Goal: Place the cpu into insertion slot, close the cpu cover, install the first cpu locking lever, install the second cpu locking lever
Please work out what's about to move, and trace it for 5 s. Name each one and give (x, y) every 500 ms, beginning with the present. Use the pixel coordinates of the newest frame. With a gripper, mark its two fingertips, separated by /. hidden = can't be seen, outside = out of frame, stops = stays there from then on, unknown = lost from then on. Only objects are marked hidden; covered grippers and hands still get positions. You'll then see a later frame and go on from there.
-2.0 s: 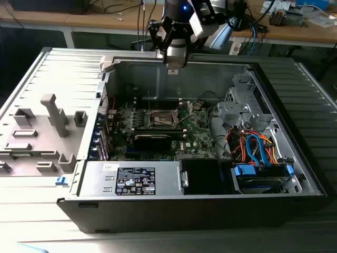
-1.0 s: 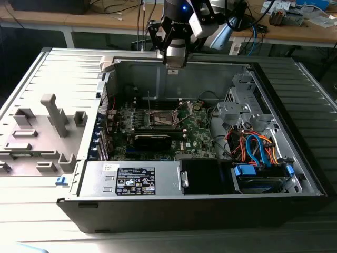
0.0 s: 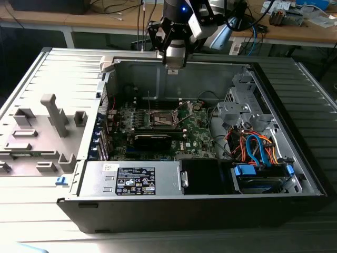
silver cpu chip: (175, 63) (175, 64) (175, 64) (174, 65) (174, 65) (174, 66) (174, 67) (174, 68) (174, 68) stops

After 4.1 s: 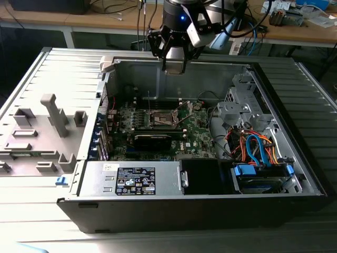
silver cpu chip: (174, 69) (174, 70) (174, 71) (174, 72) (174, 72) (174, 73) (173, 75) (173, 78) (173, 79) (172, 80) (172, 82)
gripper: (181, 71)/(165, 70) (181, 71)/(165, 70) (181, 73)/(165, 72) (181, 74)/(165, 73) (181, 74)/(165, 73) (181, 75)/(165, 74) (181, 77)/(164, 76) (180, 79)/(164, 78) (180, 80)/(164, 79) (180, 82)/(163, 81) (180, 83)/(163, 82)

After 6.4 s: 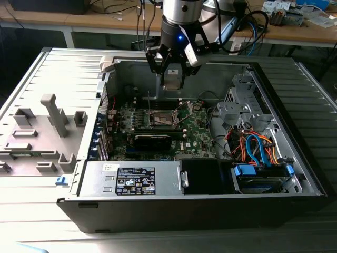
silver cpu chip: (172, 84) (172, 85) (172, 85) (172, 86) (172, 87) (172, 88) (172, 89) (172, 90) (171, 91) stops
gripper: (180, 85)/(163, 84) (180, 86)/(163, 85) (180, 87)/(163, 86) (180, 87)/(163, 86) (180, 88)/(163, 87) (180, 89)/(163, 88) (180, 90)/(163, 89) (179, 92)/(163, 91) (179, 93)/(163, 92) (179, 94)/(163, 93) (179, 95)/(163, 94)

